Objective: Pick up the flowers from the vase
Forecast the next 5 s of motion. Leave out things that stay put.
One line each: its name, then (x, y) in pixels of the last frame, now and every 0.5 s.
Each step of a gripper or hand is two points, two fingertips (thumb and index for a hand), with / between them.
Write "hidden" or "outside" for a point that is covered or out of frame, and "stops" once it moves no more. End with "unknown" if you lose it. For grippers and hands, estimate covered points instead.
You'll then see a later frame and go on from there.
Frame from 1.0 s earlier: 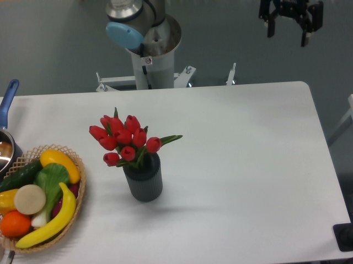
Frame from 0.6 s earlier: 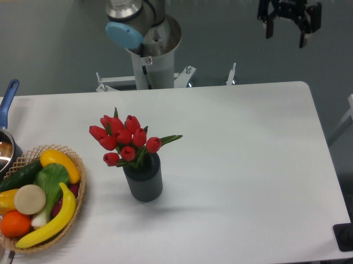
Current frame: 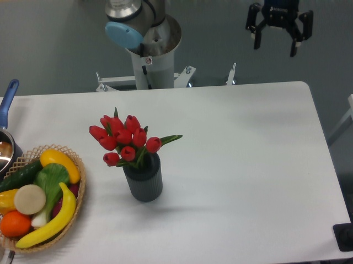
gripper: (291, 55)/(257, 49) (281, 68)/(244, 64) (260, 96)/(224, 86) (234, 127)/(200, 111) (247, 127)/(209, 109) (236, 131)/(200, 114) (206, 136)/(175, 118) (187, 139)/(161, 120) (161, 147)/(139, 125) (156, 157)/(134, 133) (146, 168)/(126, 144)

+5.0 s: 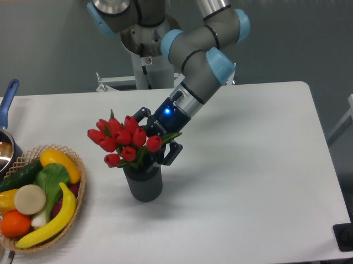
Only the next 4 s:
red tulip bouquet: (127, 143) (125, 150) (127, 149) (127, 143) (125, 130) (120, 112) (126, 96) (172, 92) (208, 88)
human hand: outside outside (133, 263)/(156, 239) (133, 227)/(161, 202) outside outside outside outside outside
gripper: (146, 168)/(126, 144) (138, 169)/(126, 154) (138, 167)/(128, 155) (140, 165)/(129, 153) (137, 151)/(123, 139) (132, 135)/(118, 122) (131, 118)/(115, 105) (177, 98)/(156, 86) (234, 122)/(213, 112)

